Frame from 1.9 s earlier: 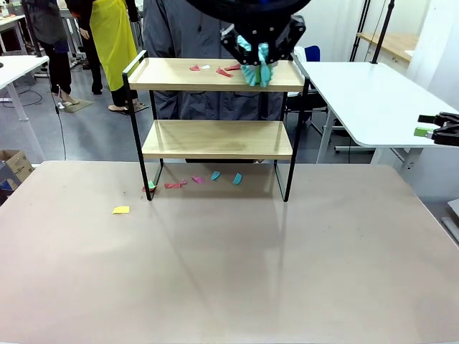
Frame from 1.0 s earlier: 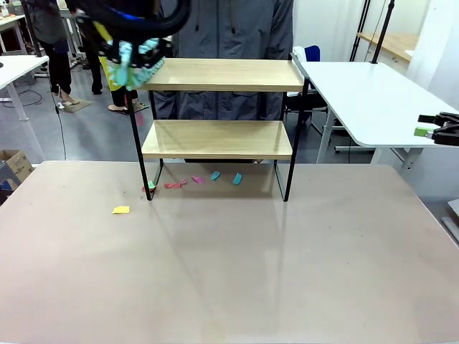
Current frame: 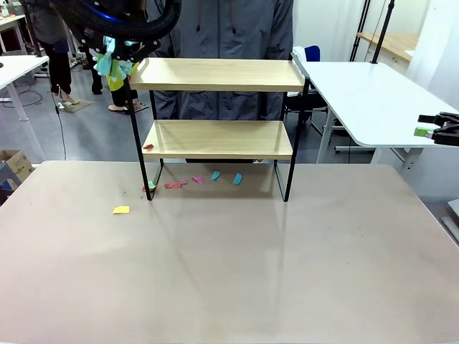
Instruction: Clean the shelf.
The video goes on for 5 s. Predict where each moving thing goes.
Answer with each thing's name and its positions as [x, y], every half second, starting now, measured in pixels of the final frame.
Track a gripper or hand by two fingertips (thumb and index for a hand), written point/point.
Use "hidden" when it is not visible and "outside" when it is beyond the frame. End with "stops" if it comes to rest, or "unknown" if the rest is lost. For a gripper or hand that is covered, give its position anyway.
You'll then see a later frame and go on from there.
turquoise microfiber duster: [113, 57] [143, 26] [158, 75] [133, 165] [119, 212] [112, 231] stops
hand on the left: outside outside outside outside outside outside outside [202, 156]/[196, 163] [207, 160]/[200, 169] stops
robot's left gripper: [116, 72]/[108, 69] [130, 30]/[122, 29] [92, 85]/[88, 83] [14, 157]/[14, 152] outside/[1, 201] [3, 211]/[7, 205] stops

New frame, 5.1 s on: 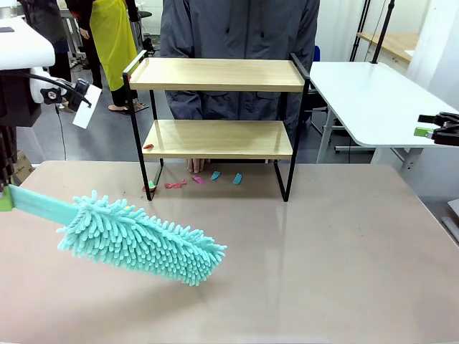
turquoise microfiber duster: [111, 231] [179, 192] [226, 191] [227, 188] [239, 182] [240, 181] [244, 179] [256, 183] [259, 188] [235, 188] [184, 188]
robot's left gripper: [8, 209]/[11, 204] [98, 195]/[97, 191] [177, 204]/[174, 201] [186, 206]/[182, 202] [204, 198]/[200, 195] [219, 203]/[214, 201] [235, 201]/[230, 200] [252, 214]/[248, 213] [253, 219]/[249, 218] [234, 221]/[229, 221] [184, 223]/[179, 223]

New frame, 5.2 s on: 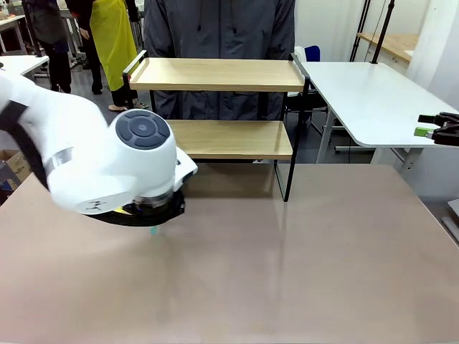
turquoise microfiber duster: [164, 188] [157, 184] [184, 189] [222, 195] [186, 223] [151, 251] [122, 257] [120, 252] [120, 252] [120, 252] [143, 224]
robot's left gripper: [161, 221]/[156, 220] [146, 210]/[141, 209] [166, 208]/[161, 207] [198, 224]/[193, 222] [168, 230]/[165, 227] [85, 264]/[84, 259] [13, 263]/[13, 257] [13, 263]/[13, 257] [13, 263]/[13, 257] [13, 263]/[13, 257] [24, 241]/[24, 236]
robot's right gripper: [421, 120]/[418, 130] [421, 120]/[418, 130] [421, 120]/[418, 130] [421, 120]/[418, 130] [421, 120]/[418, 130] [421, 120]/[418, 130] [421, 120]/[418, 130] [421, 120]/[418, 130] [421, 120]/[418, 130] [421, 120]/[418, 130] [414, 92]/[416, 103]

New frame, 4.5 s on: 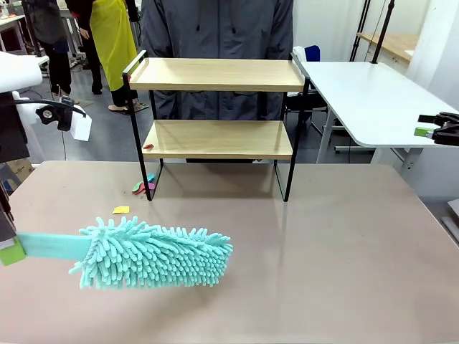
turquoise microfiber duster: [120, 252] [143, 224] [166, 199] [192, 193] [217, 187] [220, 186] [224, 186] [226, 188] [228, 189] stops
robot's left gripper: [13, 263]/[13, 257] [24, 241]/[24, 236] [77, 215]/[77, 211] [120, 208]/[121, 204] [123, 209]/[124, 206] [136, 207]/[136, 204] [139, 207]/[140, 203] [140, 207]/[140, 203] [143, 209]/[144, 205] stops
robot's right gripper: [421, 120]/[418, 130] [414, 92]/[416, 103] [380, 62]/[390, 64] [338, 99]/[352, 98] [336, 104]/[349, 103] [331, 117]/[346, 124] [327, 155]/[338, 171] [326, 160]/[336, 177] [321, 158]/[333, 175] [303, 167]/[317, 186] [286, 179]/[299, 197]

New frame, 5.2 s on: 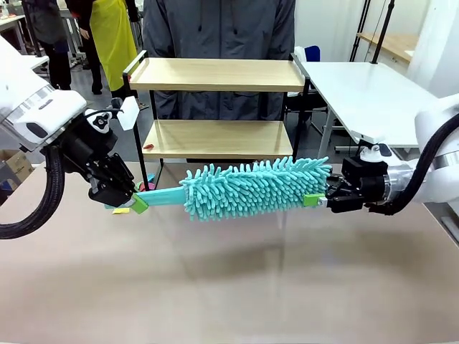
turquoise microfiber duster: [229, 191] [229, 191] [227, 190] [227, 189] [228, 190] [228, 190] [229, 191] [229, 191] [229, 191] [229, 189] [243, 146]
robot's left gripper: [144, 209]/[145, 205] [144, 209]/[145, 205] [143, 209]/[144, 205] [142, 209]/[143, 205] [142, 209]/[143, 205] [143, 210]/[143, 206] [136, 217]/[142, 193] [123, 201]/[130, 177] [66, 161]/[83, 132] [40, 158]/[60, 128] [43, 161]/[63, 131]
robot's right gripper: [287, 179]/[300, 198] [291, 176]/[304, 195] [278, 179]/[291, 199] [277, 182]/[282, 190] [277, 180]/[283, 187] [279, 181]/[281, 184] [278, 181]/[281, 184] [278, 181]/[281, 184] [278, 181]/[281, 185] [278, 181]/[280, 185] [293, 146]/[296, 149]

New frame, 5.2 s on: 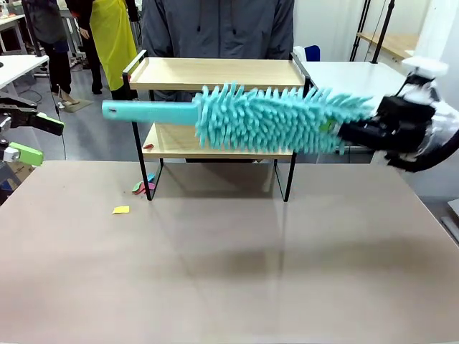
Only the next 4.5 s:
turquoise microfiber duster: [252, 118] [326, 32] [396, 22] [413, 52] [405, 103] [403, 113] [404, 113] [402, 112] [401, 112] [398, 107]
hand on the right: outside outside outside outside outside outside [301, 151]/[306, 156] [362, 85]/[351, 102] [359, 85]/[349, 99] [357, 82]/[347, 96]
robot's right gripper: [311, 110]/[314, 113] [378, 37]/[377, 38] [455, 23]/[451, 23] [452, 70]/[447, 70] [430, 116]/[425, 115] [427, 120]/[423, 119] [428, 120]/[423, 119] [427, 119]/[423, 119] [435, 122]/[419, 119] [446, 107]/[428, 101]

